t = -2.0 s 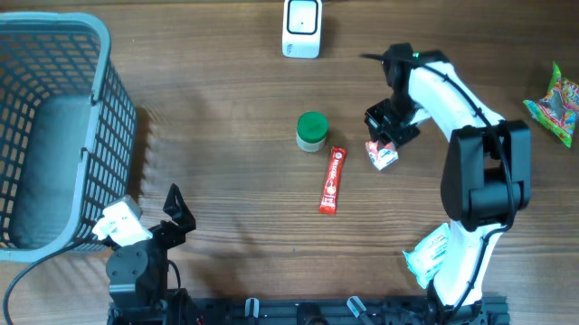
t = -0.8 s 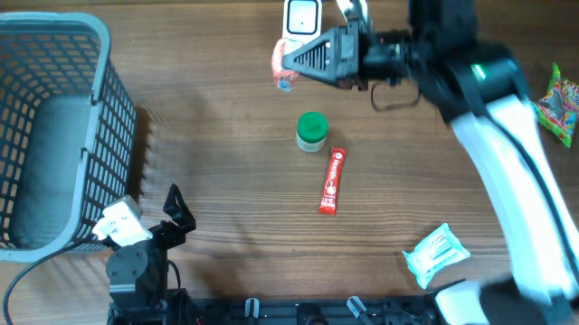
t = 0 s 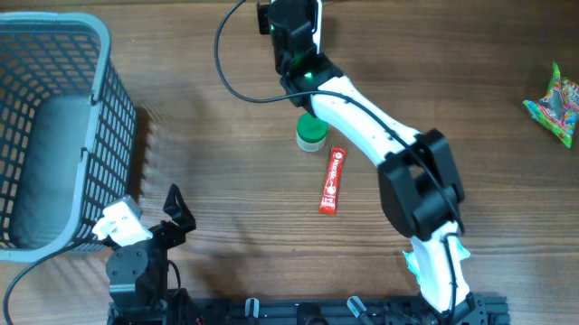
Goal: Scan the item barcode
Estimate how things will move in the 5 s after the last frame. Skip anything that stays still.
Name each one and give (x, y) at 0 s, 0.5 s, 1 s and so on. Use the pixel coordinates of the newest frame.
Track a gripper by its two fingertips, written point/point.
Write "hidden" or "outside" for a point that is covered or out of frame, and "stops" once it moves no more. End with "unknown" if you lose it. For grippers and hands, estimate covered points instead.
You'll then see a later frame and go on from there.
small jar with green lid: (311, 131) (311, 131) (311, 131) (311, 131) (311, 131) (311, 131) (311, 131) (318, 132) (327, 134) (330, 133) (335, 132)
robot's right gripper: outside (284, 19)/(285, 19) outside (541, 115)/(543, 115) (469, 67)/(503, 95) (304, 113)/(346, 132) (295, 109)/(319, 145) (300, 135)/(326, 150) (304, 119)/(348, 114) (308, 107)/(335, 141) (324, 129)/(344, 147)

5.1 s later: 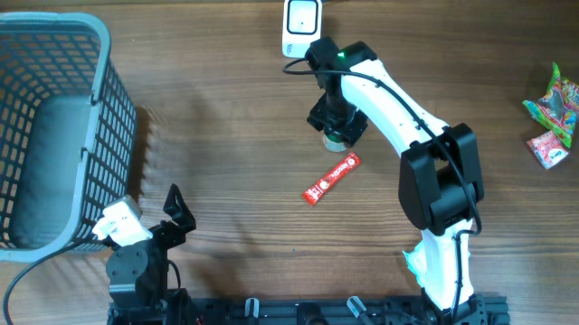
small jar with green lid: (337, 132) hidden (346, 125) (346, 125) (359, 134) (370, 134) (373, 132) stops
robot's right gripper: (322, 131)/(347, 144) (356, 144)/(389, 131) (321, 101)/(351, 134) (343, 109)/(362, 143) (343, 136)/(369, 146) (358, 126)/(402, 116) (361, 114)/(392, 145) (360, 121)/(387, 150) (361, 129)/(385, 152) (361, 122)/(400, 144) (361, 139)/(382, 154)

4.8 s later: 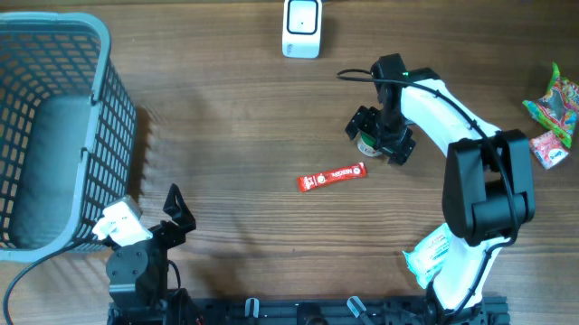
small jar with green lid: (372, 138) (380, 132) hidden hidden hidden (514, 90) (527, 106) (524, 115) hidden (519, 119) (519, 119)
robot's right gripper: (354, 139)/(387, 160) (363, 137)/(389, 148) (339, 75)/(368, 79) (295, 6)/(323, 3) (294, 14)/(320, 13) (480, 79)/(503, 96) (517, 107)/(533, 129) (514, 99)/(540, 134) (417, 77)/(463, 109) (327, 147)/(383, 149) (318, 186)/(340, 158)

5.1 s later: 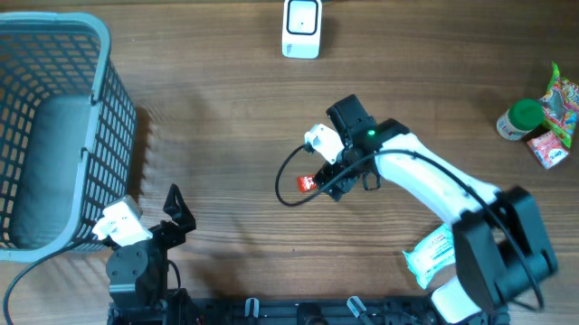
red Nescafe stick sachet: (331, 177) (333, 173) (336, 169) (324, 164) (302, 159) (280, 153) (264, 141) (258, 134) (258, 131) (267, 120) (296, 85)
robot's right gripper: (320, 188)/(341, 162) (319, 183)/(344, 157) (326, 172)/(352, 144) (343, 165)/(345, 163) (307, 207)/(307, 208) (278, 172)/(278, 173) (263, 144)/(262, 144) (260, 142)/(260, 142) (260, 142)/(260, 142) (263, 131)/(263, 131) (299, 84)/(299, 84)

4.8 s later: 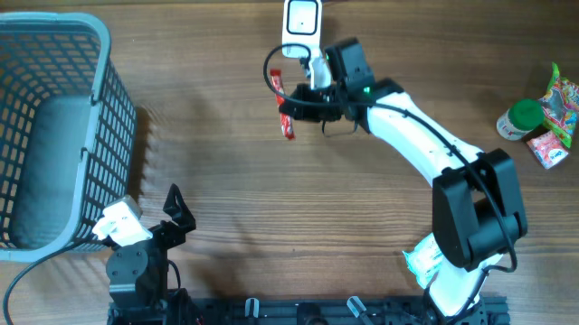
small pink and white packet: (547, 150) (547, 150) (547, 150) (547, 150) (547, 150) (547, 150) (555, 155) stops
small jar with green lid: (519, 119) (519, 119) (519, 119) (519, 119) (519, 119) (519, 119) (531, 132) (537, 138) stops
red Nescafe stick sachet: (282, 104) (318, 58) (289, 40) (292, 44) (299, 50) (383, 66) (504, 112) (496, 128) stops
robot's right gripper: (282, 110)/(283, 110) (316, 60)/(317, 61) (288, 46)/(289, 46) (288, 60)/(288, 60) (301, 39)/(302, 39) (401, 47)/(401, 47) (497, 79)/(527, 107) (336, 84)/(383, 99) (354, 190)/(400, 197) (390, 220)/(423, 247) (395, 233)/(426, 267)

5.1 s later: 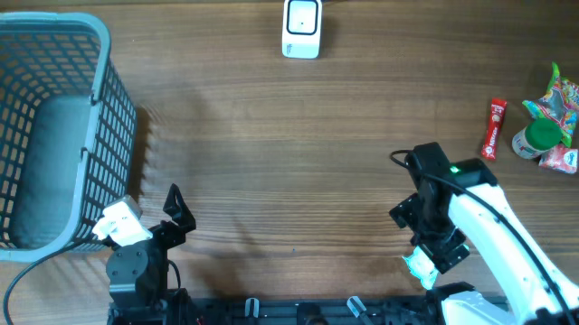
light teal wipes packet: (434, 257) (404, 207) (365, 174) (339, 166) (340, 175) (343, 193) (344, 209) (322, 75) (309, 10) (332, 20) (471, 71)
robot's right gripper: (404, 229)/(436, 267) (402, 239)/(416, 263) (348, 169)/(358, 175) (343, 161)/(373, 180) (341, 143)/(376, 161) (343, 167)/(345, 168) (349, 210)/(351, 211) (316, 63)/(317, 65) (306, 13)/(306, 15) (319, 1)/(320, 3) (511, 70)/(512, 74)

